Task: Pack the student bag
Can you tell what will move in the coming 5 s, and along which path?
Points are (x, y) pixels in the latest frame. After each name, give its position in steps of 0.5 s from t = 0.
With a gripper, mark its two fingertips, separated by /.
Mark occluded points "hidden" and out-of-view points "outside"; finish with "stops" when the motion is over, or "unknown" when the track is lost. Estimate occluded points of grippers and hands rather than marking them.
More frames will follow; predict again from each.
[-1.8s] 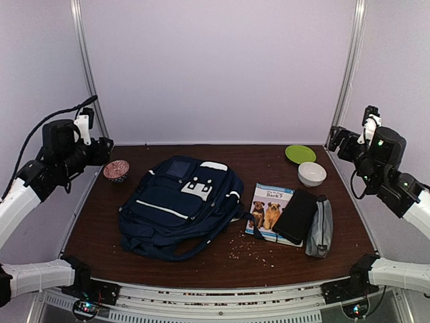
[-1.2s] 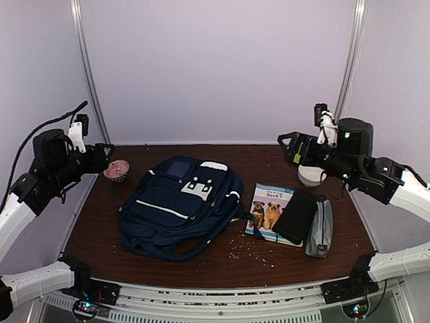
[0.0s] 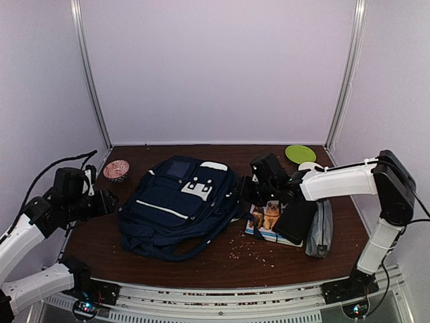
navy blue backpack: (181, 206) (186, 200) (191, 193) (193, 194) (193, 197) (193, 197) (193, 197) (195, 199) (203, 206) (209, 211) (209, 211)
robot's left gripper: (102, 204)/(122, 198) (102, 204)/(122, 198) (101, 192)/(121, 185) (107, 191)/(126, 185) (115, 197)/(134, 191) (107, 202)/(126, 193) (105, 207)/(124, 199) (106, 209)/(125, 200) (125, 206)/(143, 197) (140, 210)/(156, 201) (143, 211)/(156, 204)
robot's right gripper: (231, 190)/(244, 196) (232, 192)/(232, 192) (225, 144)/(225, 144) (232, 145)/(249, 149) (199, 169)/(217, 167) (153, 209)/(168, 193) (170, 220)/(176, 209) (183, 207)/(183, 206) (229, 234)/(229, 233) (232, 241)/(245, 221) (251, 184)/(272, 185)

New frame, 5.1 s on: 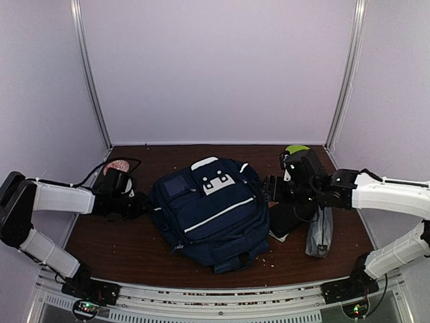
navy blue backpack: (209, 211) (208, 210) (198, 195) (191, 200) (189, 210) (189, 213) (189, 213) (189, 213) (190, 211) (191, 203) (191, 195)
robot's left gripper: (145, 212)/(157, 206) (155, 210)/(155, 210) (141, 199)/(141, 199) (130, 214)/(130, 214) (122, 216)/(136, 208) (132, 198)/(150, 198) (187, 201)/(206, 217) (200, 217)/(216, 236) (206, 227)/(206, 227) (191, 177)/(191, 177) (195, 172)/(195, 172)
robot's right gripper: (258, 189)/(277, 192) (260, 201)/(261, 202) (247, 168)/(247, 168) (223, 163)/(223, 163) (215, 159)/(235, 157) (232, 195)/(250, 193) (246, 205)/(264, 207) (256, 200)/(273, 203) (257, 200)/(273, 203) (248, 186)/(264, 187) (244, 170)/(258, 177)

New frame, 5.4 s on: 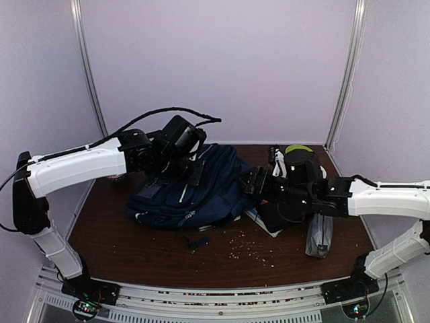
navy blue backpack: (192, 188) (186, 191) (181, 193) (179, 194) (179, 194) (179, 197) stops
robot's left gripper: (200, 173)/(200, 173) (187, 162)/(187, 162) (186, 166)/(186, 166) (194, 175)/(194, 175) (195, 175)/(195, 175) (196, 177)/(200, 177) (176, 175)/(198, 176) (127, 197)/(148, 194) (122, 204)/(142, 200) (122, 205)/(143, 202) (173, 220)/(188, 222)
robot's right gripper: (237, 177)/(252, 185) (234, 171)/(235, 171) (234, 178)/(235, 178) (251, 174)/(262, 176) (225, 215)/(237, 209) (223, 221)/(239, 214) (213, 223)/(230, 215) (191, 230)/(209, 220) (198, 230)/(211, 221) (222, 232)/(233, 225) (230, 214)/(246, 211)

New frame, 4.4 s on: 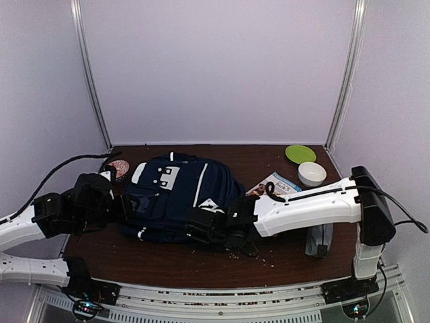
robot's left gripper: (122, 205)/(142, 201) (165, 217)/(181, 218) (195, 224)/(211, 228) (195, 227)/(214, 231) (203, 228)/(216, 231) (207, 233)/(222, 240) (190, 231)/(210, 238) (198, 234)/(215, 239) (216, 237)/(229, 243) (207, 228)/(224, 238) (184, 231)/(205, 231)
robot's right gripper: (218, 232)/(229, 224) (225, 216)/(242, 212) (242, 217)/(258, 216) (247, 214)/(263, 213) (247, 213)/(263, 212) (252, 216)/(268, 215) (252, 215)/(268, 215) (252, 215)/(268, 214) (253, 216)/(268, 216) stops

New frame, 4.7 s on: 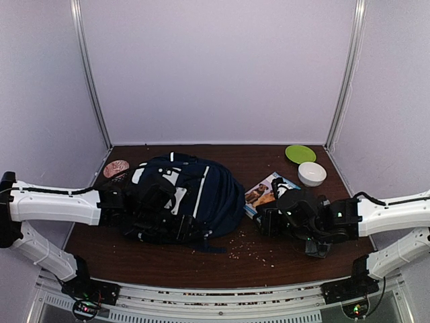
robot's left gripper: (184, 227)/(205, 234) (190, 231)/(211, 229) (203, 233)/(217, 230) (228, 229)/(238, 229) (177, 208)/(193, 214) (186, 212)/(207, 227) (194, 213)/(205, 222) (190, 199)/(190, 199) stops
robot's right gripper: (254, 218)/(270, 217) (254, 218)/(269, 217) (254, 218)/(270, 217) (255, 218)/(271, 218) (244, 222)/(258, 220) (246, 219)/(261, 217) (248, 218)/(263, 216) (232, 225)/(245, 221) (206, 226)/(220, 224) (205, 229)/(216, 227) (205, 229)/(212, 229)

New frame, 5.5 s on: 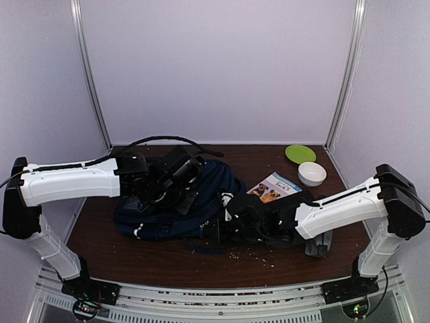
navy blue backpack: (179, 199) (180, 199) (184, 201) (188, 204) (191, 206) (193, 207) (195, 208) (196, 209) (195, 209) (193, 208) (191, 207)
robot's left gripper: (189, 198)/(189, 198) (189, 197)/(189, 197) (192, 199)/(192, 199) (200, 201)/(200, 201) (202, 205)/(202, 205) (201, 209)/(219, 230) (225, 218)/(242, 240) (230, 218)/(246, 237) (234, 226)/(246, 241) (239, 232)/(239, 232) (221, 230)/(221, 230)
robot's right gripper: (206, 228)/(208, 228) (212, 228)/(212, 228) (241, 216)/(241, 216) (253, 205)/(253, 205) (255, 216)/(255, 216) (254, 222)/(254, 222) (250, 225)/(250, 224) (253, 226)/(253, 226) (252, 227)/(253, 227) (253, 228)/(254, 228) (254, 230)/(263, 227)

